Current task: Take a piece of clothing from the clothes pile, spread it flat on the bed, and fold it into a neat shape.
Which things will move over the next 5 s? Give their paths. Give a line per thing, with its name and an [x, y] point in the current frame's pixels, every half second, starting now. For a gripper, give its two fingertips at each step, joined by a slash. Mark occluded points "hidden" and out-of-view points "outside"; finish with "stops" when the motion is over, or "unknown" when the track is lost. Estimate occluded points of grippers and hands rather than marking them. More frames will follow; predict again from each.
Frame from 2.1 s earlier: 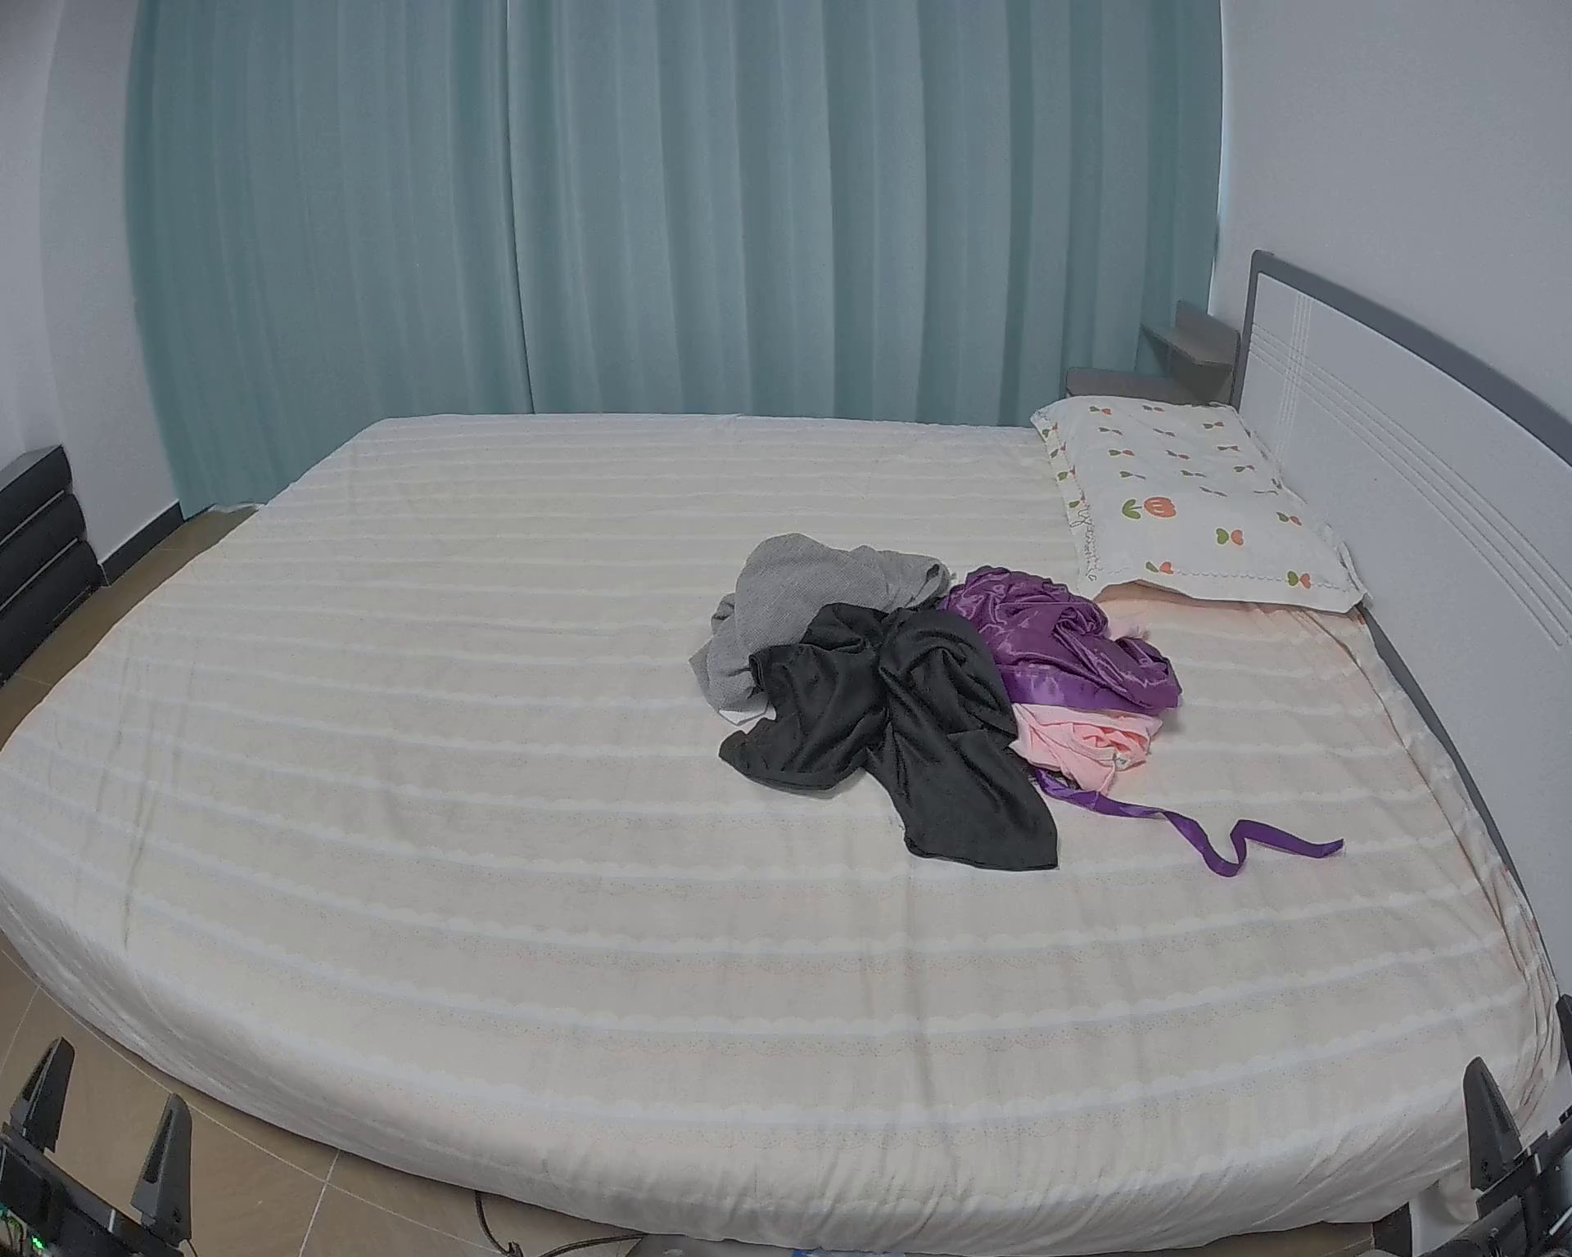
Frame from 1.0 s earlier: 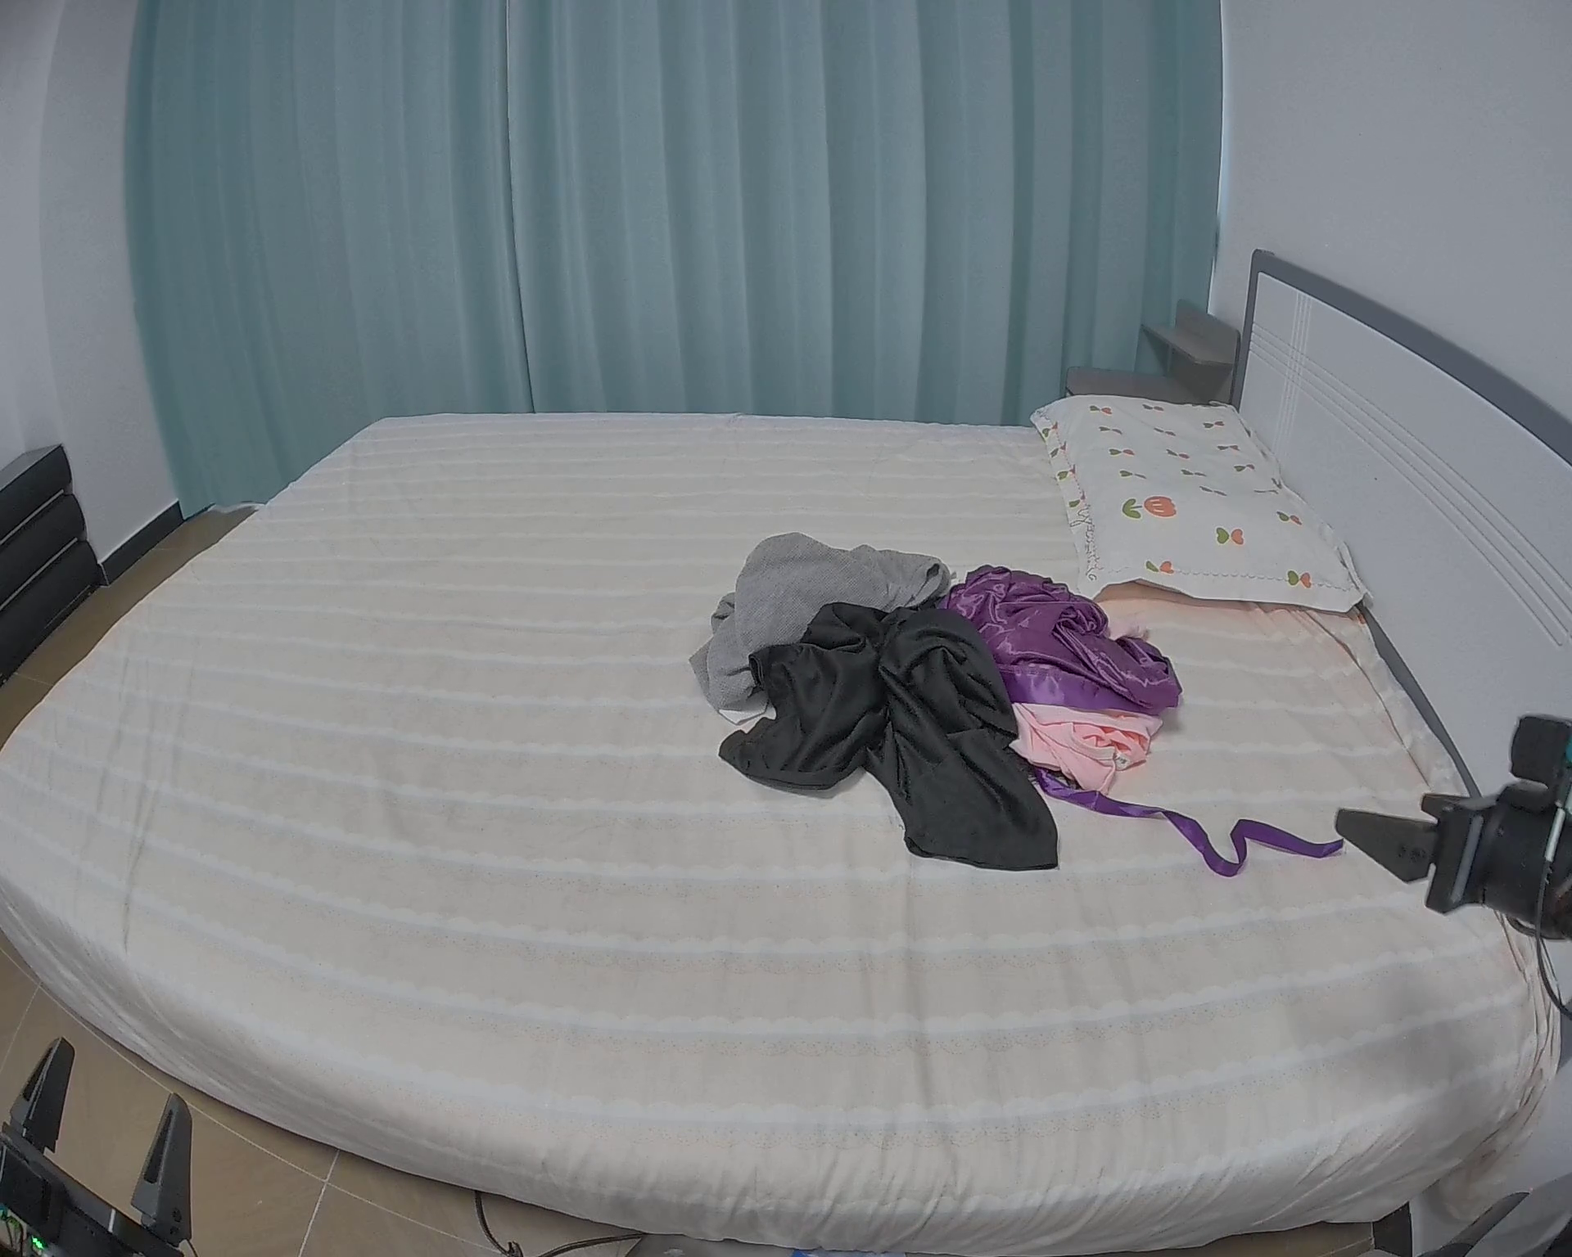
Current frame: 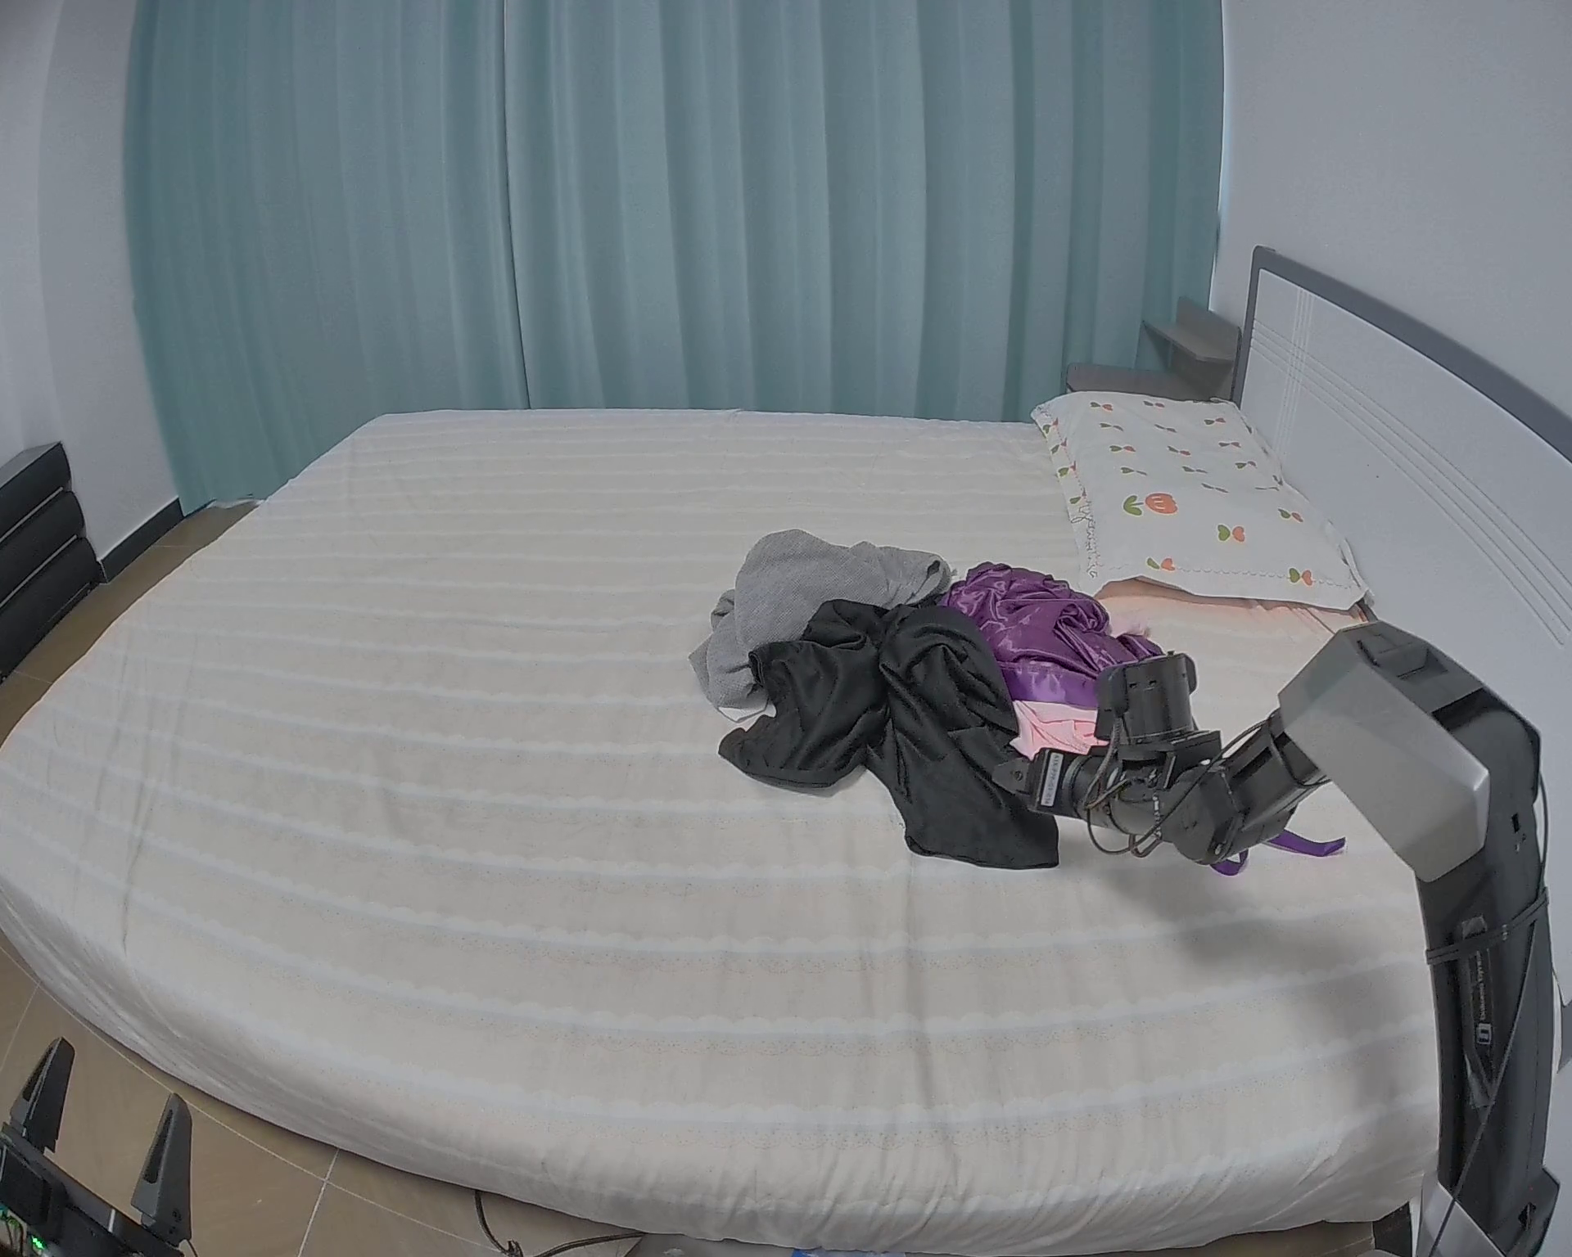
black T-shirt: [897, 724] [897, 724] [897, 724] [899, 723] [909, 721] [950, 718] [972, 713] stops
robot's left gripper: [72, 1046]/[180, 1101] [72, 1045]/[180, 1101] [72, 1046]/[180, 1101] [72, 1046]/[180, 1101] [72, 1045]/[181, 1101] [71, 1042]/[181, 1102] [2, 906]/[92, 981] [250, 998]/[361, 1072] [412, 992]/[523, 1046] [560, 952]/[672, 985] [668, 900]/[774, 927]
robot's right gripper: [1004, 775]/[1091, 793] [972, 804]/[1058, 820] [988, 814]/[1036, 823] [995, 816]/[1000, 818] [1006, 779]/[1010, 783] [1040, 589]/[1043, 595] [1063, 431]/[1065, 438] [1059, 396]/[1061, 403] [1043, 423]/[1046, 429] [1038, 418]/[1041, 425] [1045, 393]/[1048, 400]

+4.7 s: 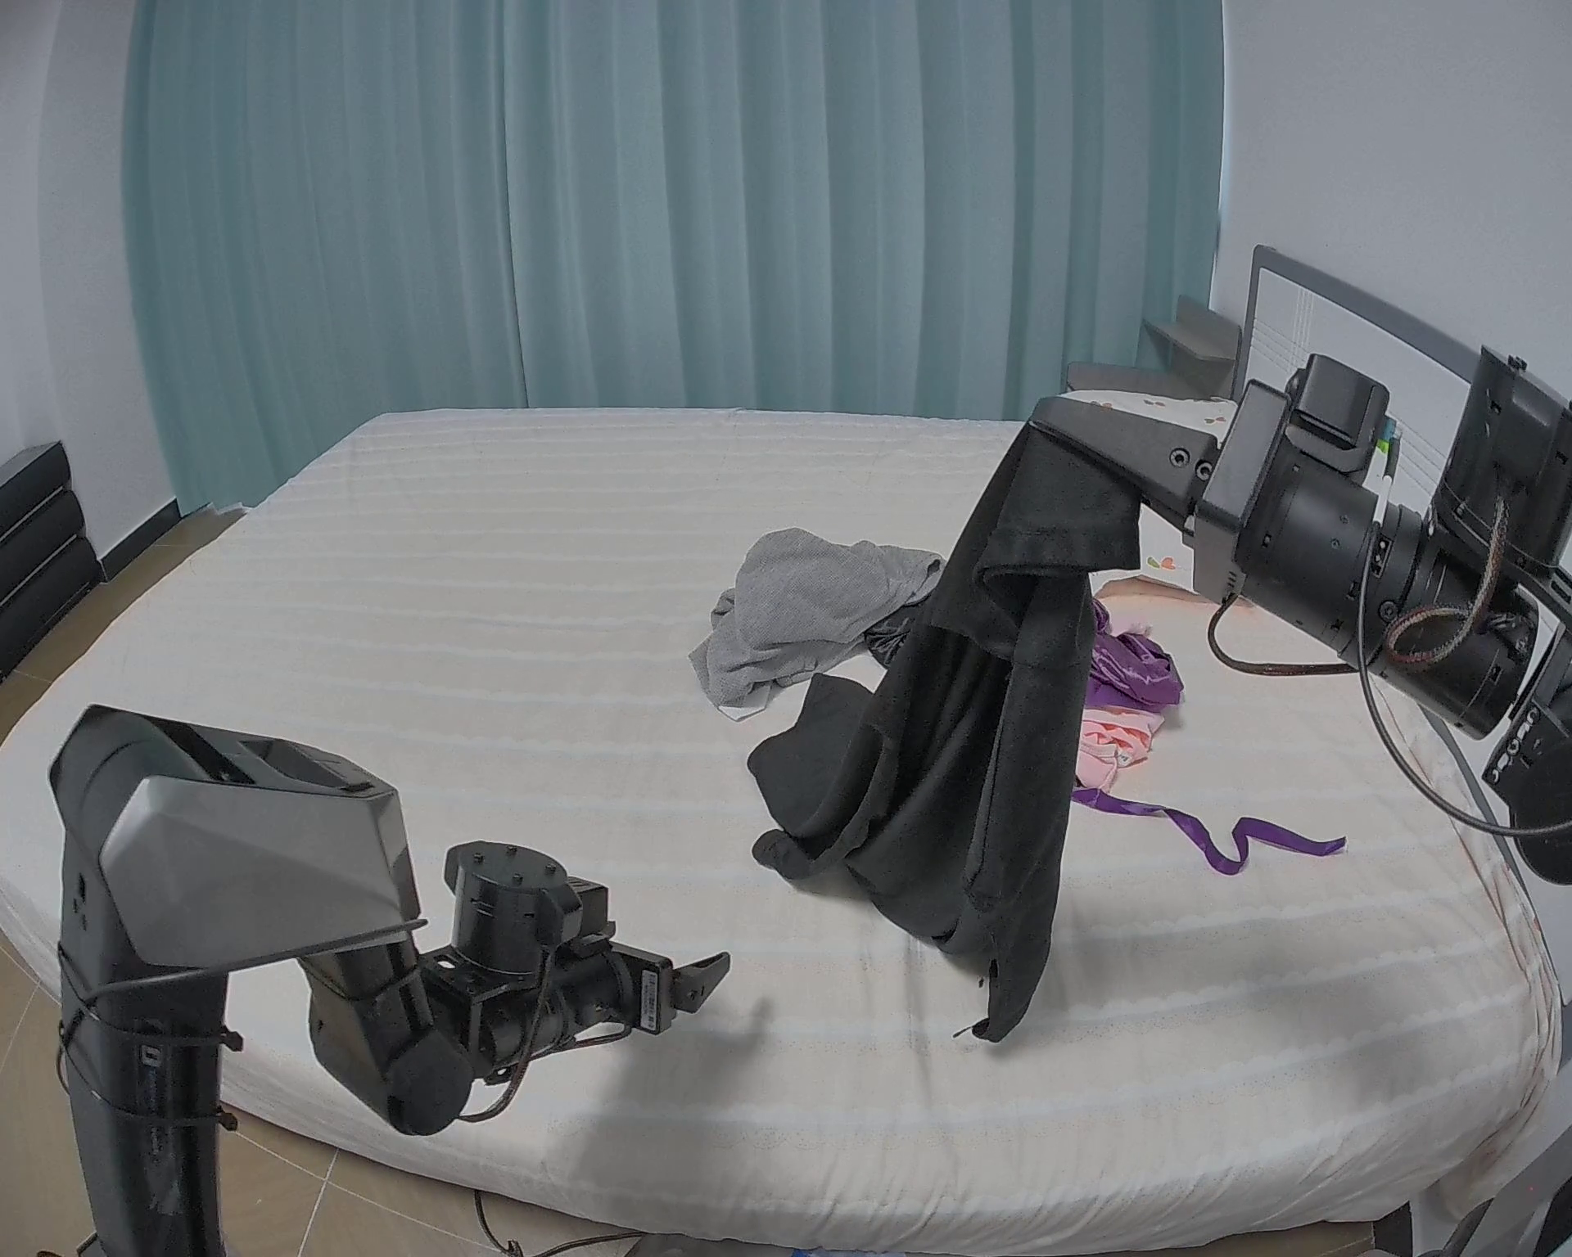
black T-shirt: [960, 714] [965, 697] [975, 692] [985, 722] [973, 727] [928, 766] [865, 836] [840, 869] [837, 857] [841, 849] [852, 851]
robot's left gripper: [610, 929]/[720, 958] [707, 872]/[813, 897] [783, 842]/[820, 849] [743, 852]/[749, 853] [589, 659]/[596, 657] [511, 658]/[517, 655] [532, 839]/[538, 836] [537, 910]/[542, 906] [536, 896]/[541, 892] stops
robot's right gripper: [1041, 414]/[1044, 420] [1051, 383]/[1054, 390] [1069, 365]/[1072, 373] [1098, 404]/[1101, 411] [1139, 371]/[1143, 377] [1119, 518]/[1123, 523] [1055, 706]/[1059, 710] [1061, 764]/[1066, 767] stops

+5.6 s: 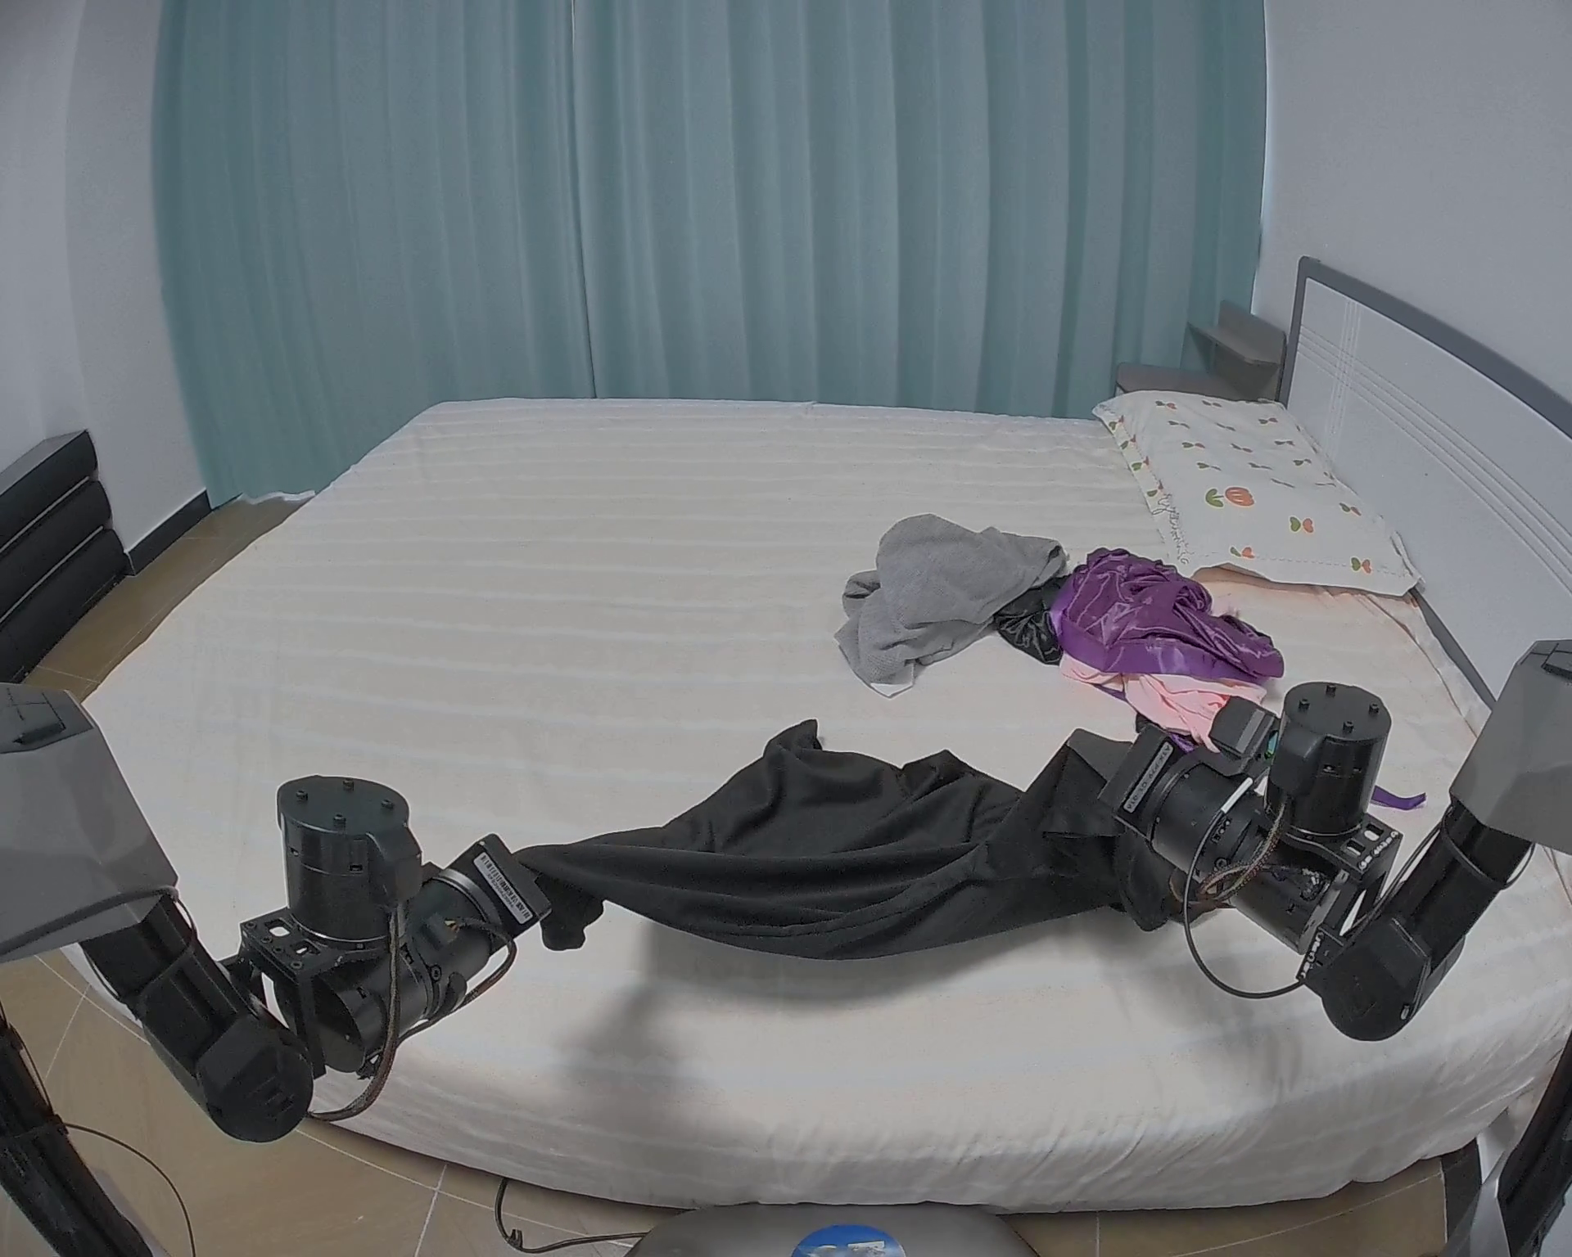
black T-shirt: [865, 854] [879, 865] [886, 872] [887, 876] [888, 865] [896, 838] [924, 744] [898, 663] [857, 700] [847, 809] [847, 884]
robot's left gripper: [525, 870]/[530, 866] [524, 869]/[529, 865] [521, 861]/[527, 857] [519, 858]/[524, 854] [504, 855]/[509, 851] [487, 825]/[493, 822] [442, 725]/[448, 722] [436, 522]/[442, 517] [493, 513]/[498, 509] [557, 616]/[561, 613] [591, 714]/[596, 711]
robot's right gripper: [1078, 740]/[1083, 744] [1083, 745]/[1087, 748] [1085, 738]/[1089, 742] [1085, 740]/[1090, 744] [1099, 747]/[1103, 751] [1166, 675]/[1170, 679] [1326, 455]/[1328, 461] [1291, 351]/[1295, 357] [1191, 395]/[1195, 400] [1129, 513]/[1133, 517] [1095, 634]/[1100, 637]

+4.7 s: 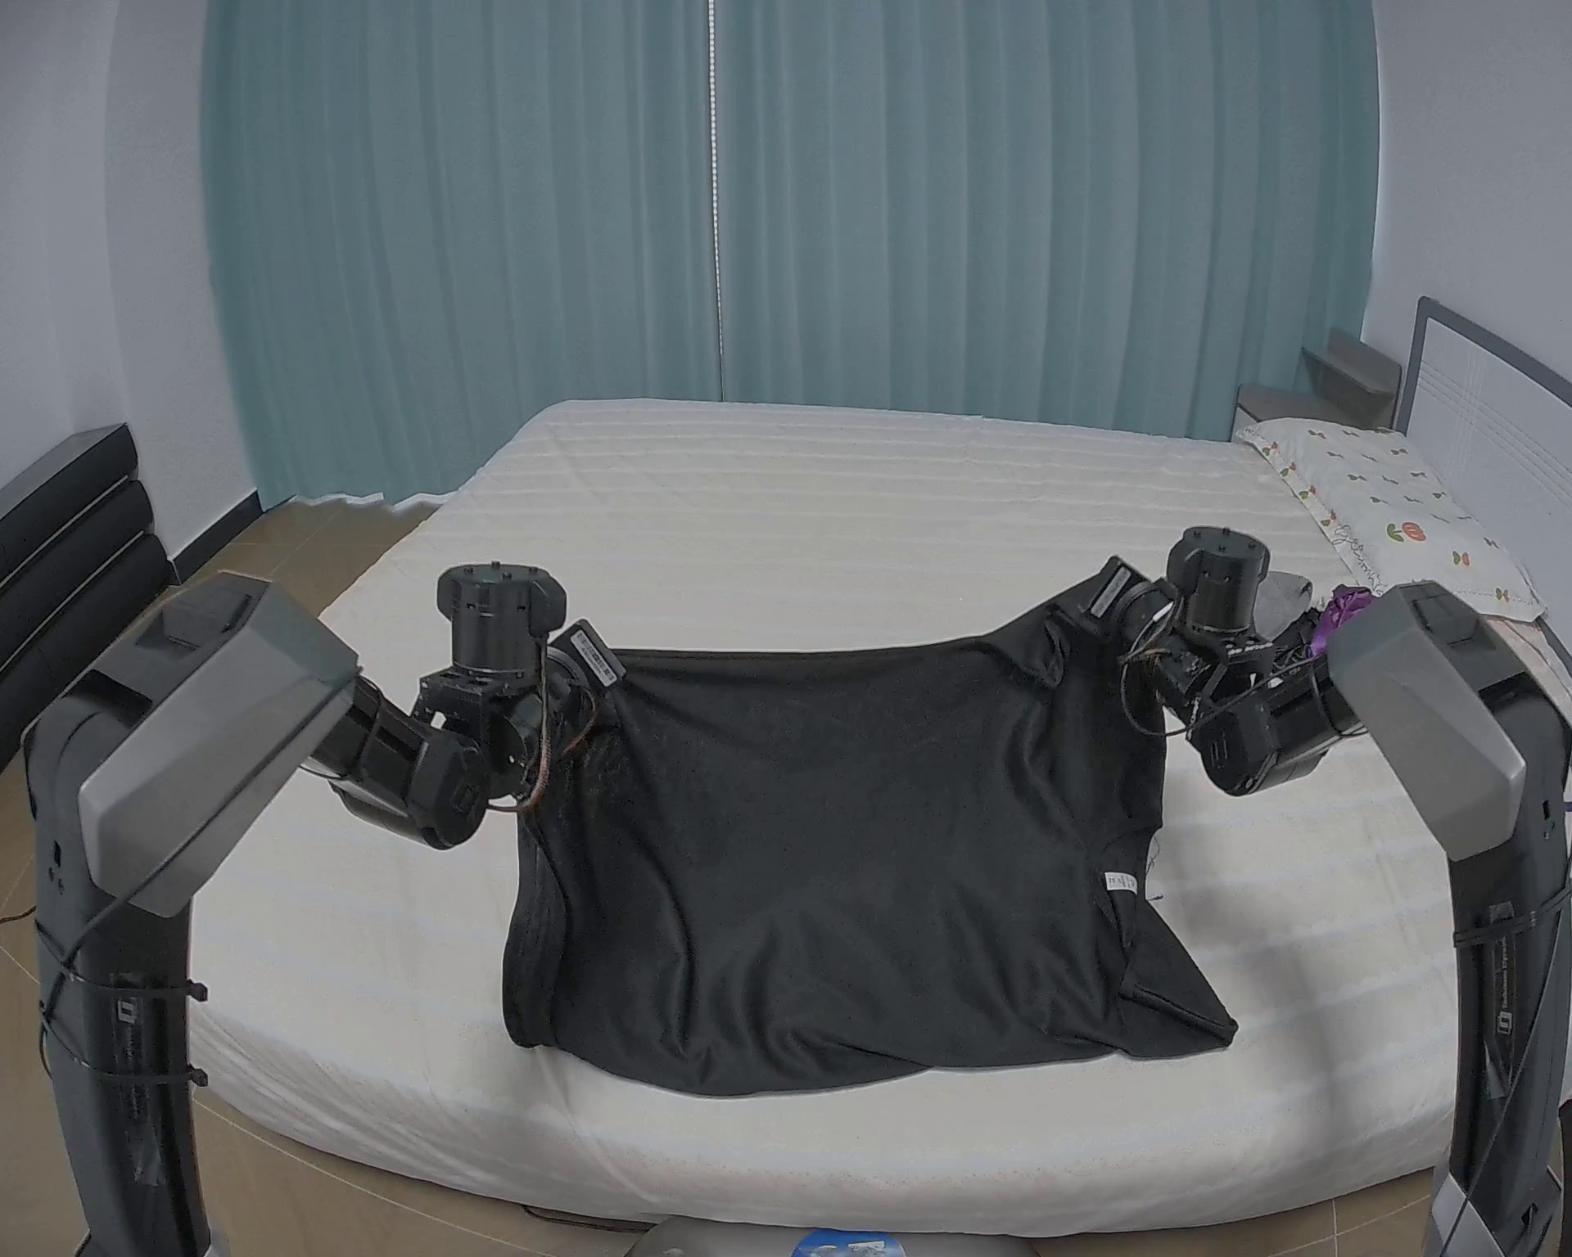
black T-shirt: [845, 854] [849, 904] [847, 911] [852, 913] [852, 913] [852, 913] [852, 913] [851, 910] [852, 902] [857, 892] [862, 881]
robot's left gripper: [575, 667]/[580, 664] [582, 755]/[616, 729] [524, 804]/[591, 735] [495, 814]/[552, 734] [496, 890]/[560, 812] [525, 823]/[591, 751] [540, 798]/[605, 735] [583, 771]/[601, 755] [537, 648]/[540, 644] [527, 658]/[530, 654] [523, 680]/[527, 676]
robot's right gripper: [1107, 582]/[1112, 585] [1067, 670]/[1099, 690] [1073, 690]/[1139, 742] [1124, 715]/[1173, 787] [1108, 758]/[1154, 837] [1098, 794]/[1140, 876] [1085, 801]/[1125, 882] [1083, 806]/[1123, 886] [1083, 808]/[1123, 889] [1095, 775]/[1135, 852] [1087, 750]/[1154, 796]

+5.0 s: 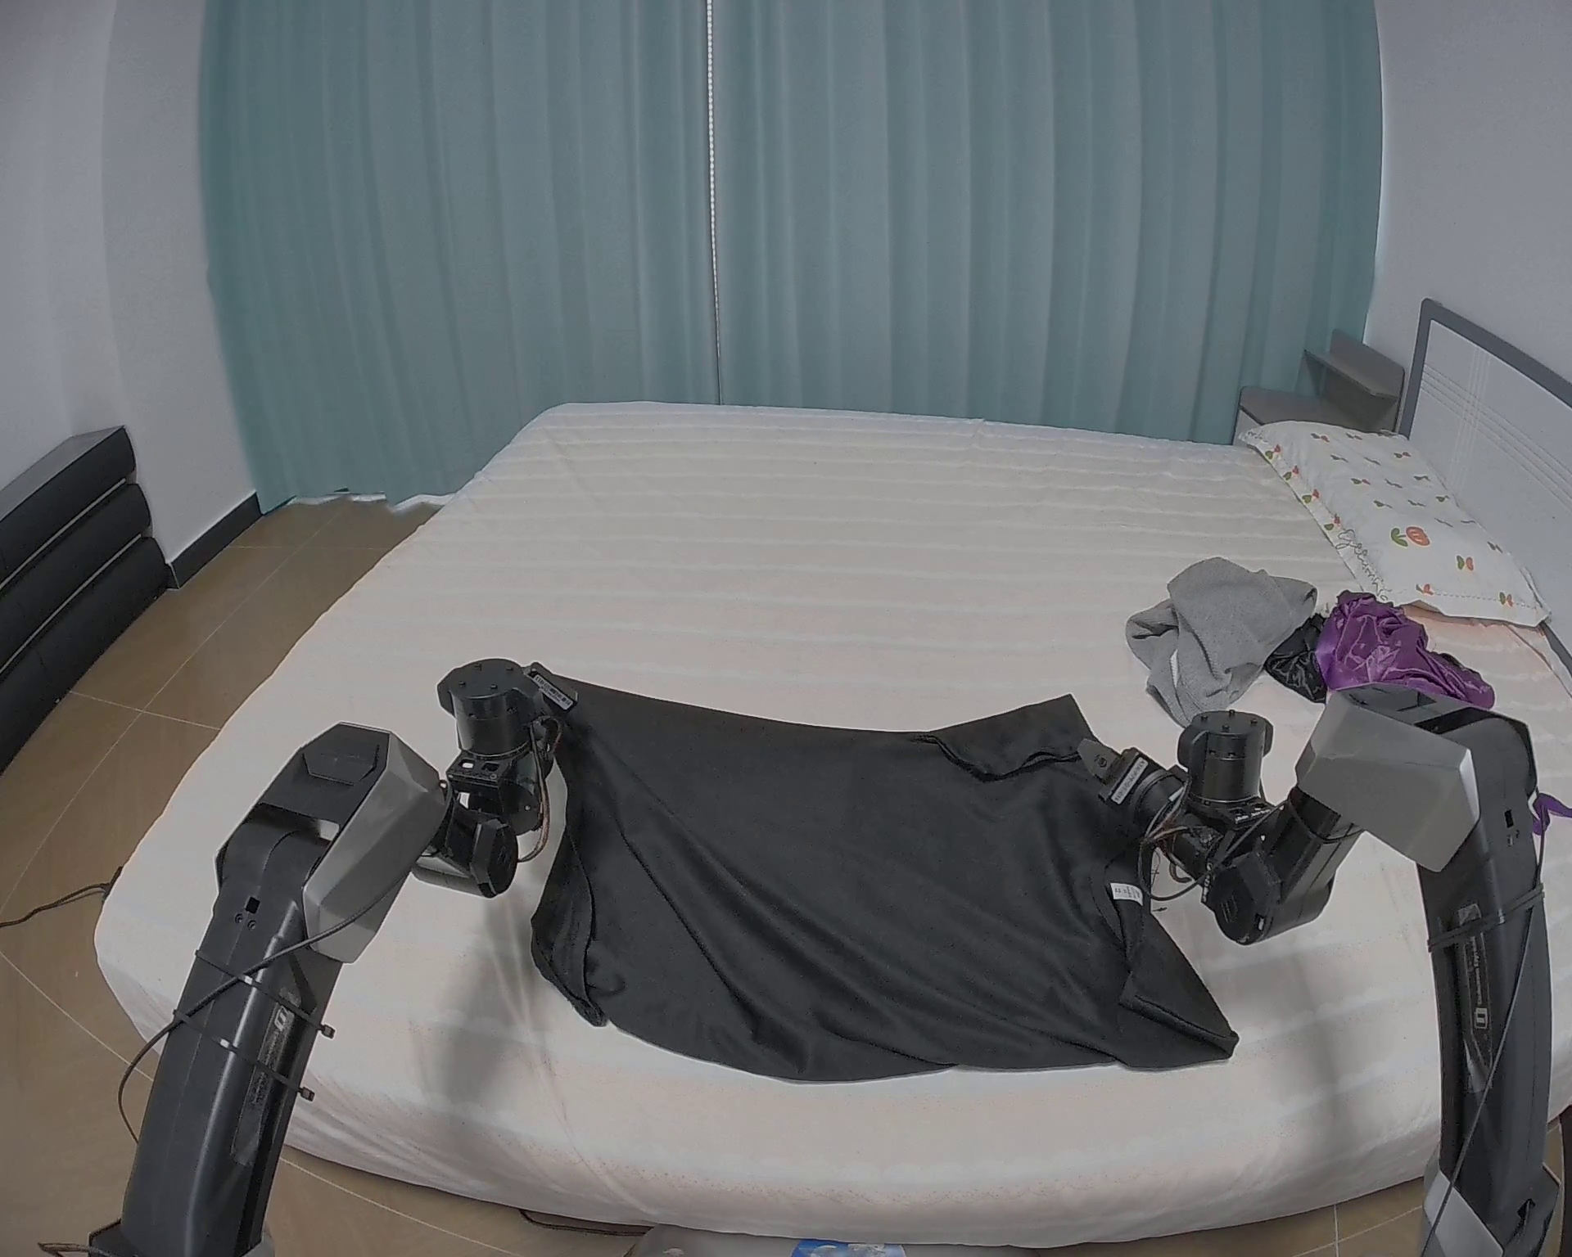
black T-shirt: [862, 881] [862, 884] [862, 884] [862, 884] [867, 852] [862, 852] [865, 872] [864, 869] [863, 866] [861, 846] [860, 816]
robot's left gripper: [523, 680]/[527, 676] [524, 698]/[527, 694] [528, 706]/[531, 702] [527, 708]/[530, 705] [506, 664]/[509, 660] [519, 666]/[525, 659] [492, 743]/[550, 681] [466, 831]/[524, 759] [457, 952]/[519, 877] [475, 978]/[541, 906] [508, 926]/[582, 866]
robot's right gripper: [1087, 750]/[1154, 796] [1081, 747]/[1150, 787] [1090, 763]/[1135, 789] [1113, 776]/[1117, 778] [1155, 669]/[1159, 672] [1161, 681]/[1164, 684] [1142, 696]/[1200, 749] [1170, 776]/[1228, 838] [1182, 875]/[1232, 947] [1175, 906]/[1224, 977] [1164, 916]/[1215, 985]

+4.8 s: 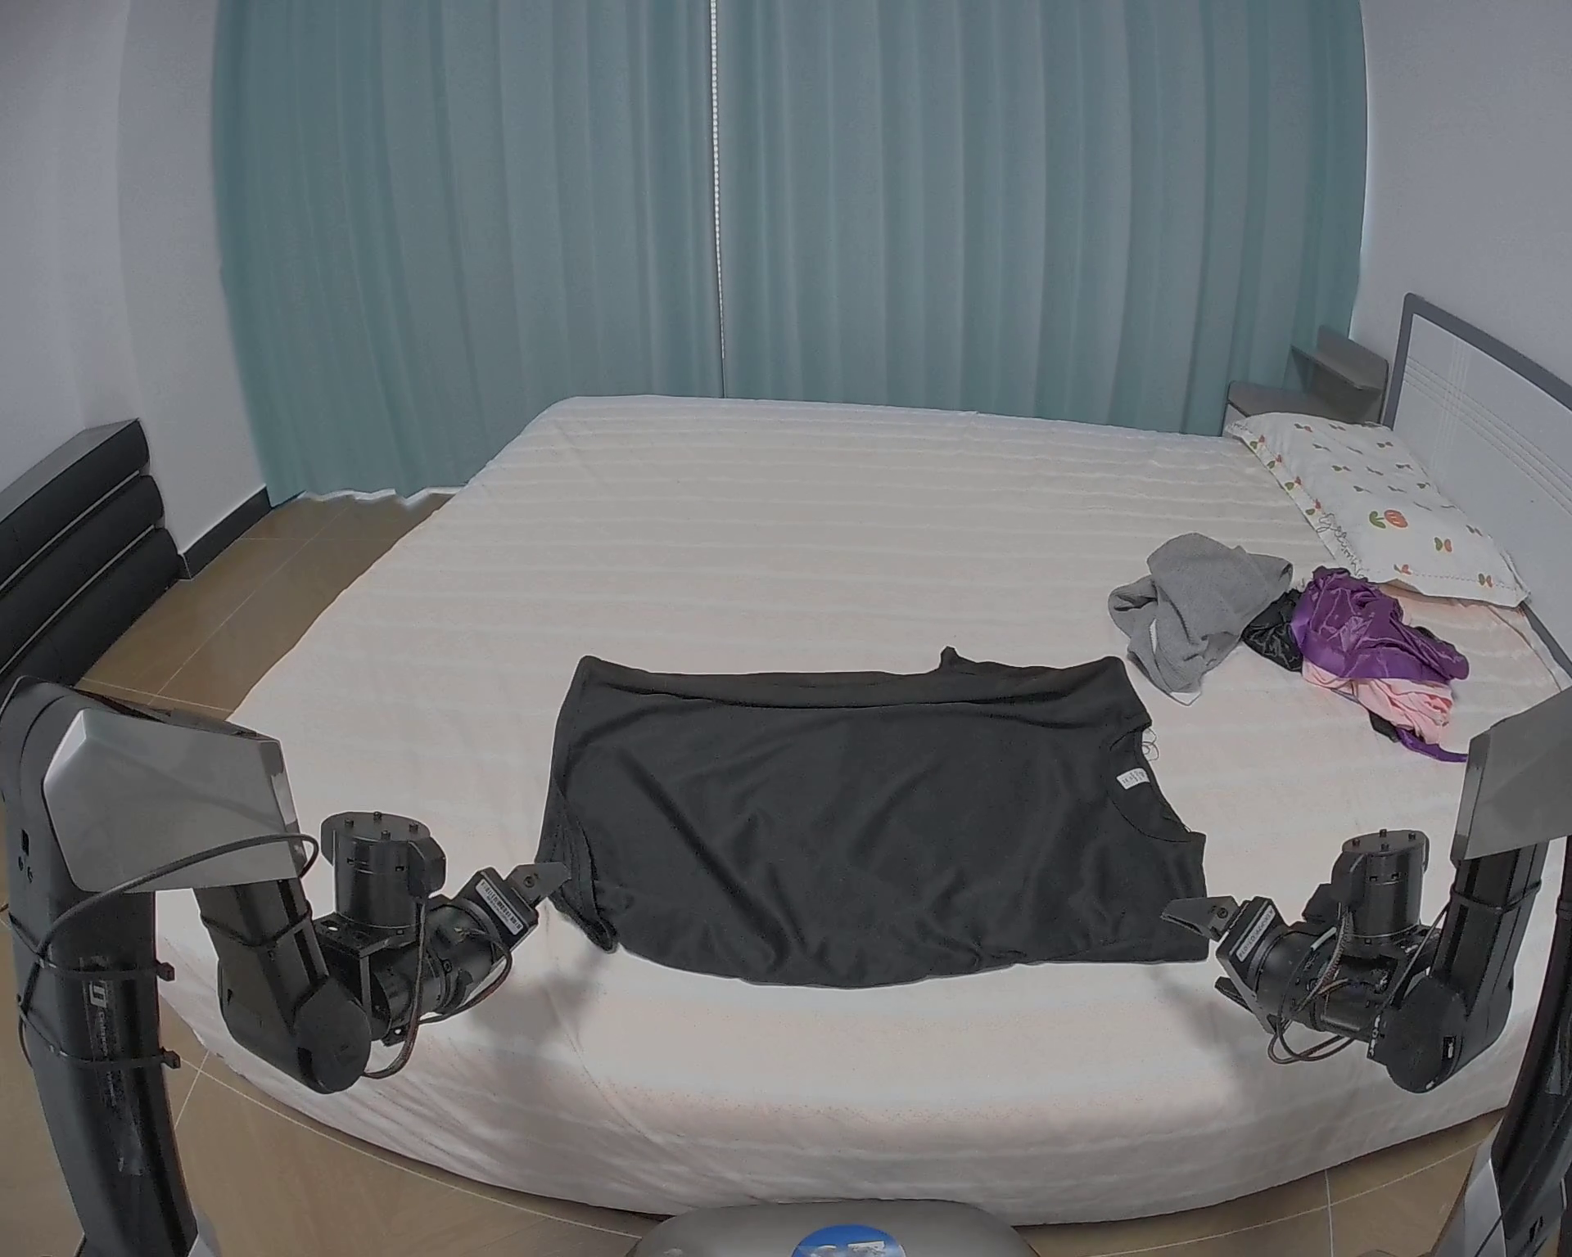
black T-shirt: [860, 818] [860, 813] [860, 813] [854, 814] [850, 812] [848, 797] [845, 787] stops
robot's left gripper: [493, 944]/[562, 875] [541, 923]/[625, 874] [573, 912]/[577, 909] [507, 932]/[511, 929] [475, 923]/[479, 920] [468, 906]/[473, 902] [469, 874]/[473, 870] [476, 878]/[480, 875] stops
robot's right gripper: [1170, 913]/[1220, 982] [1160, 913]/[1211, 981] [1157, 924]/[1212, 987] [1161, 933]/[1224, 988] [1158, 928]/[1202, 966] [1196, 899]/[1199, 902] [1189, 791]/[1192, 795] [1155, 738]/[1163, 747] [1134, 733]/[1189, 797] [1097, 795]/[1159, 855] [1121, 832]/[1125, 835]

